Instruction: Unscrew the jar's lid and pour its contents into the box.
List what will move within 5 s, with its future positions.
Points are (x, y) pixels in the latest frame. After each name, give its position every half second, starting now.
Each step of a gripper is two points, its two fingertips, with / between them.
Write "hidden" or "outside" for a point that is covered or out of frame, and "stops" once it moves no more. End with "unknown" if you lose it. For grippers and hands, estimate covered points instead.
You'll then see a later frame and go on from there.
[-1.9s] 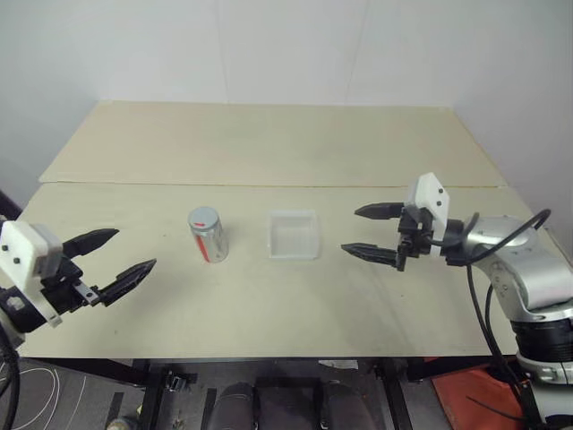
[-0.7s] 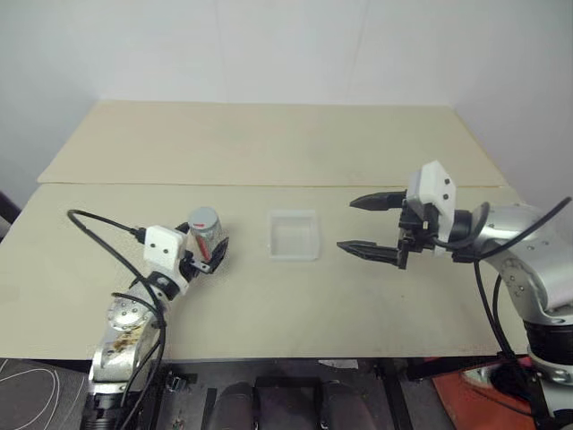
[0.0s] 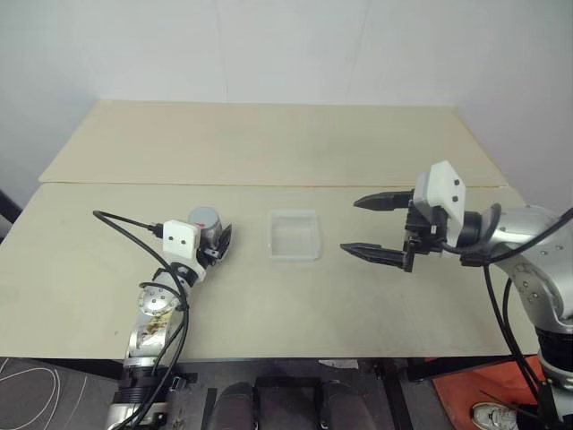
silver jar with red stripe: (209, 238) (210, 229) (239, 195) (254, 199) (254, 210) (246, 207) (238, 204) (236, 203) (235, 203) (233, 200) (237, 203)
gray lid with red mark: (203, 219) (204, 210) (232, 163) (249, 166) (249, 175) (240, 172) (232, 170) (230, 168) (230, 168) (227, 166) (231, 169)
left gripper: (200, 217)/(231, 224) (206, 204)/(230, 212) (262, 174)/(269, 194) (280, 182)/(285, 203) (280, 193)/(284, 218) (274, 189)/(276, 213) (267, 186)/(268, 209) (266, 186)/(267, 209) (266, 185)/(267, 208) (263, 183)/(264, 205) (267, 186)/(268, 208)
right gripper: (354, 204)/(340, 245) (344, 188)/(329, 231) (264, 143)/(242, 179) (252, 149)/(231, 180) (242, 163)/(235, 191) (242, 156)/(229, 190) (242, 150)/(223, 188) (232, 143)/(207, 179) (232, 147)/(210, 183) (252, 145)/(235, 183) (258, 144)/(241, 186)

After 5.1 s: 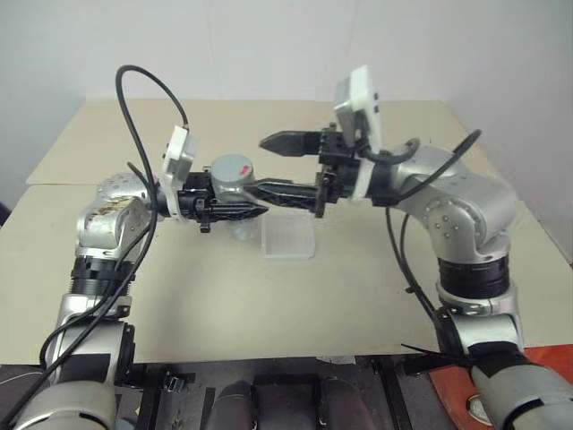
gray lid with red mark: (232, 170) (234, 169) (234, 169) (232, 169) (231, 170) (232, 170) (232, 168) (232, 168) (232, 168) (236, 149) (250, 99)
right gripper: (259, 144)/(243, 187) (246, 143)/(228, 185) (244, 144)/(225, 184) (252, 142)/(233, 180) (273, 135)/(253, 170) (276, 134)/(256, 171) (235, 146)/(213, 186) (234, 149)/(211, 186) (234, 150)/(214, 184) (236, 134)/(219, 162) (244, 90)/(230, 111)

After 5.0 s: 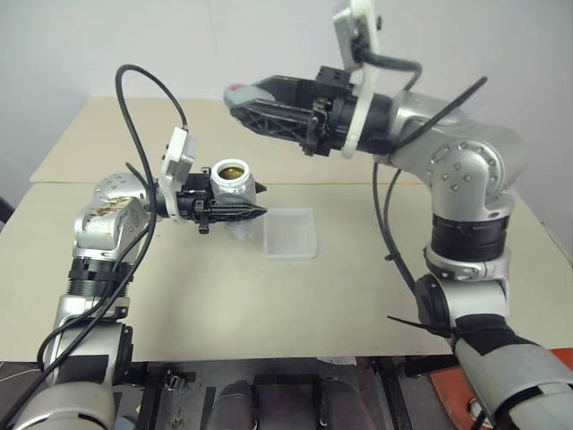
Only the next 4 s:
silver jar with red stripe: (236, 200) (221, 193) (228, 197) (263, 170) (296, 172) (257, 138) (227, 174) (227, 210) (231, 219)
gray lid with red mark: (250, 99) (355, 219) (350, 242) stops
left gripper: (267, 189)/(267, 211) (243, 178)/(252, 195) (238, 184)/(255, 199) (276, 168)/(286, 159) (310, 175)/(320, 175) (271, 139)/(281, 131) (220, 168)/(244, 175) (225, 194)/(248, 201) (224, 204)/(259, 219)
right gripper: (244, 90)/(230, 111) (351, 211)/(338, 220) (353, 236)/(337, 244) (346, 219)/(328, 245) (339, 208)/(320, 233) (343, 201)/(322, 226) (347, 187)/(326, 213) (346, 185)/(325, 212) (342, 193)/(321, 220)

